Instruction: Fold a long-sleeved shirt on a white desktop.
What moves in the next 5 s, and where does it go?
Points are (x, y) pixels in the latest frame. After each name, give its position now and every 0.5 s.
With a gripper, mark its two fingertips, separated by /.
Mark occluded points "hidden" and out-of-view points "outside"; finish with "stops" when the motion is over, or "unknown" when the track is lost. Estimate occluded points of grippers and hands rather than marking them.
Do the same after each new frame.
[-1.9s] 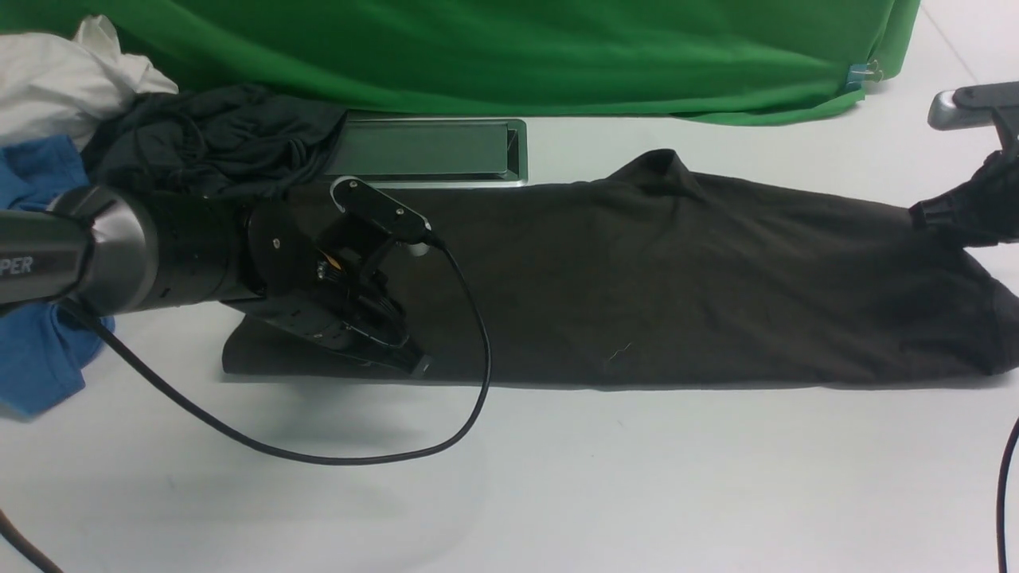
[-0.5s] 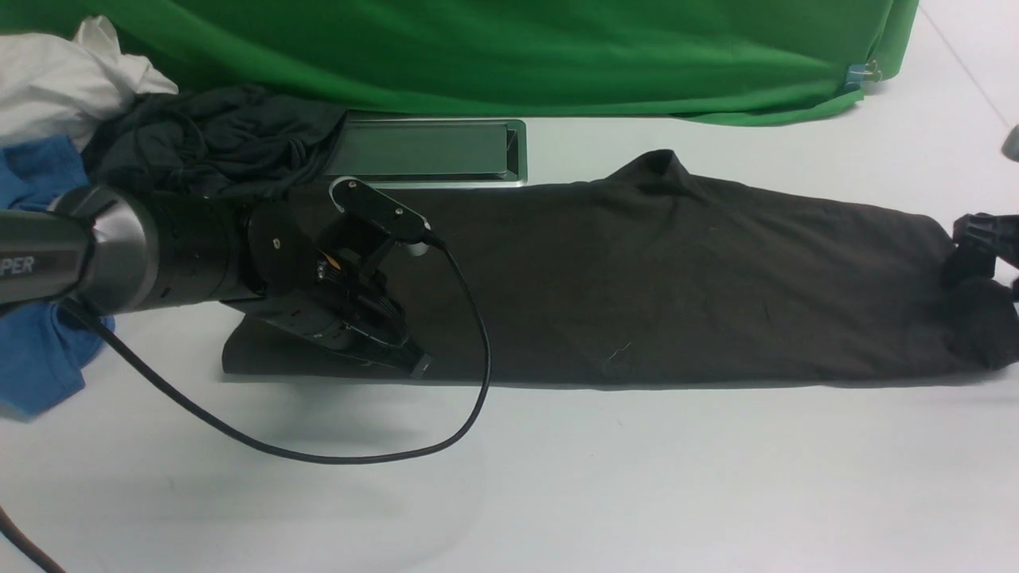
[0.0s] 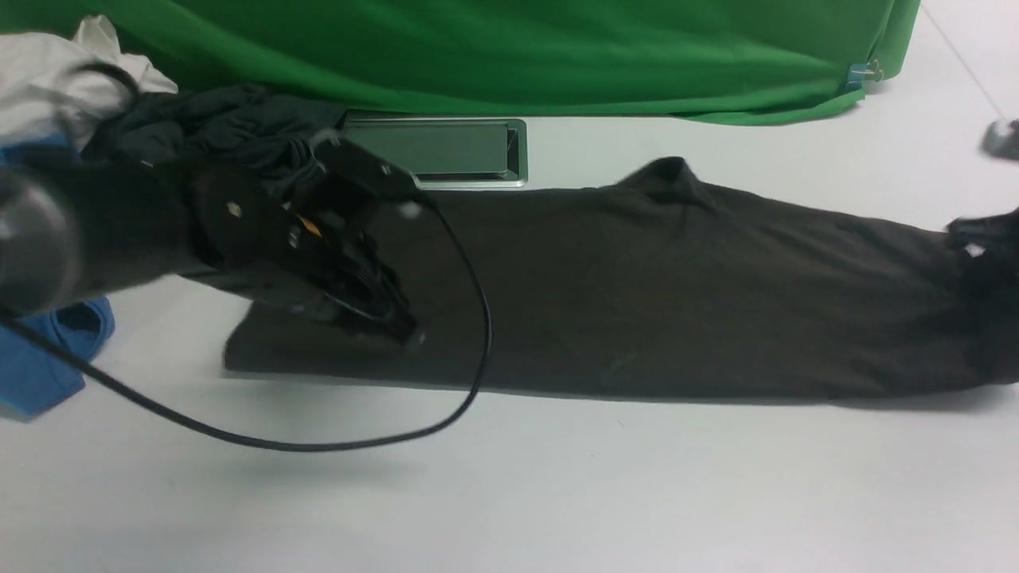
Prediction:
dark gray long-sleeved shirt: (643, 294) (729, 314) (666, 277) (621, 282) (610, 293) (602, 302) (602, 302) (592, 302) (592, 302) (590, 299) (579, 283)
robot's left gripper: (395, 309)/(396, 310) (352, 210)/(355, 211) (338, 226)/(340, 227) (331, 227)/(334, 229) (331, 236)/(333, 237) (331, 182)/(333, 184) (331, 183)/(333, 184) (329, 197)/(331, 199) (351, 235)/(354, 236) (422, 302)/(424, 303) (389, 302)/(391, 303)
robot's right gripper: (965, 290)/(975, 292) outside outside (579, 24)/(588, 26) (490, 23)/(550, 44) (627, 156)/(629, 155) (541, 276)/(543, 275) (483, 370)/(484, 369) (691, 219)/(694, 218) (754, 265)/(757, 264) (725, 215)/(728, 215)

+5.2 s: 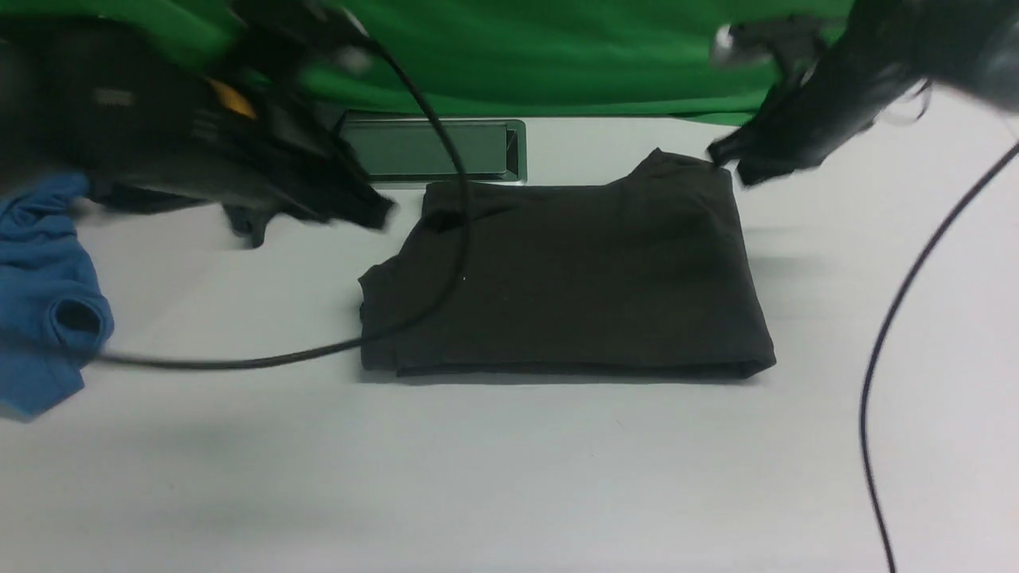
robot's left gripper: (354, 185)/(356, 186) (90, 247)/(94, 249) (127, 348)/(131, 350) (131, 355)/(135, 356) (131, 355)/(135, 356) (132, 355)/(135, 357) (132, 355)/(135, 357) (128, 350)/(132, 352) outside (38, 482)/(41, 482) (35, 482)/(38, 482)
robot's right gripper: (743, 175)/(747, 174) (945, 203)/(951, 201) outside outside outside outside outside outside outside stops

